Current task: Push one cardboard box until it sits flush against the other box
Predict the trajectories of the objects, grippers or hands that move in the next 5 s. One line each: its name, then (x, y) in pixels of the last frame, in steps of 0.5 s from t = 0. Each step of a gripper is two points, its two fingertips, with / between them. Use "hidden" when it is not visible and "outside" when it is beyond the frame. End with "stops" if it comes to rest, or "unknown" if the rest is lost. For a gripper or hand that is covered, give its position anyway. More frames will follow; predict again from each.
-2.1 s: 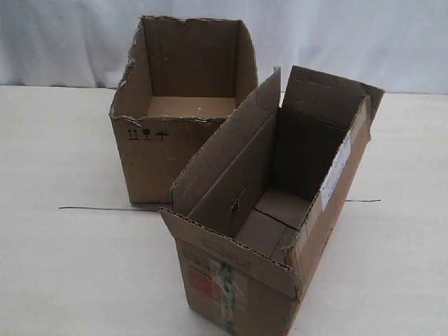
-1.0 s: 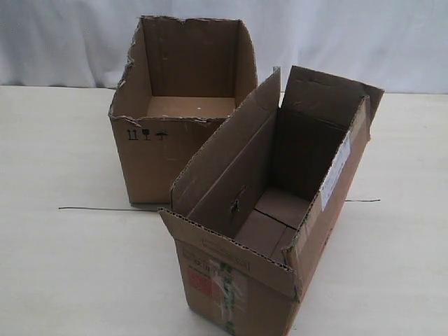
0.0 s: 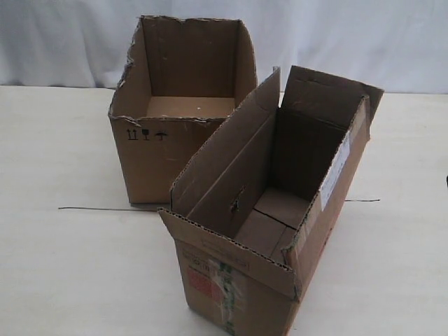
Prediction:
narrow cardboard box with flaps: (266, 207) (266, 207) (266, 207) (274, 197) (281, 188) (290, 179) (305, 173) (310, 170) (314, 166) (314, 166) (316, 162)
robot's right gripper: outside (401, 322)/(403, 318) outside outside (277, 329)/(280, 325) (306, 290)/(309, 287) (330, 246)/(333, 244) (325, 260)/(329, 257) (335, 247)/(339, 246) (316, 246)/(320, 244) (320, 238)/(324, 236)

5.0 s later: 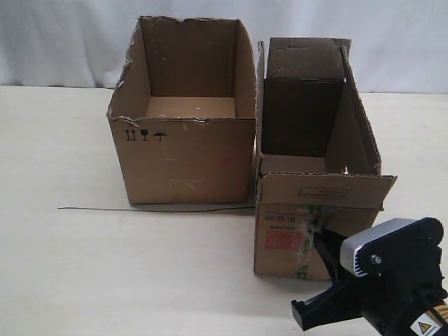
narrow cardboard box with flaps: (316, 162) (313, 148) (309, 135) (305, 121) (301, 107) (306, 108) (306, 108) (306, 108) (306, 108) (301, 105) (301, 104)
robot's right gripper: (320, 238)/(324, 236) (338, 216)/(342, 215) (306, 191)/(310, 190) (305, 165)/(309, 164) (293, 157)/(296, 156) (303, 144)/(307, 143) (338, 180)/(341, 179) (339, 180)/(342, 179) (316, 164)/(320, 163) (308, 156)/(311, 155) (308, 158)/(311, 157)

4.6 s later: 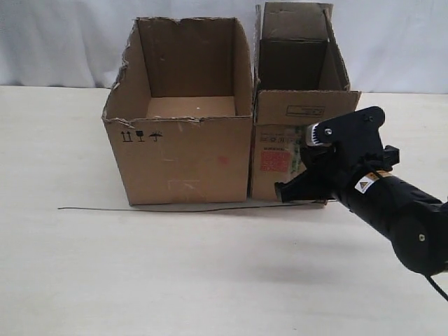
robot's right gripper: (307, 153)/(310, 152) (310, 162)/(313, 161) (419, 183)/(422, 183) (420, 80)/(423, 82) (366, 95)/(367, 96) (343, 95)/(344, 97) (334, 96)/(334, 97) (334, 94)/(335, 96) (325, 97)/(326, 99) (339, 99)/(339, 101) (397, 124)/(397, 126)

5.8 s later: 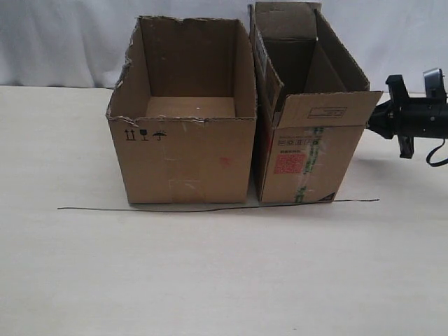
robot's right gripper: (358, 118)/(358, 120) (334, 117)/(335, 119) (331, 128)/(332, 130) (331, 126)/(332, 128) (331, 126)/(331, 128) (324, 121)/(324, 123) (323, 122)/(324, 124) (383, 99)/(384, 101) (425, 98)/(428, 100) (396, 121)/(400, 122) (392, 135)/(396, 135)

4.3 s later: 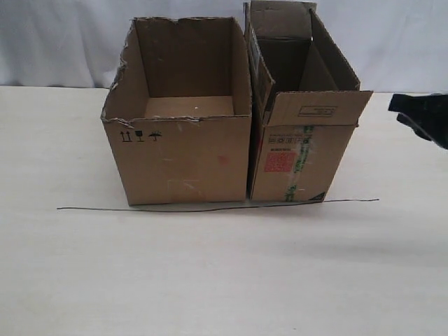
robot's right gripper: (404, 112)/(407, 113) (392, 135)/(396, 135) (392, 135)/(396, 135) outside outside outside outside outside outside stops

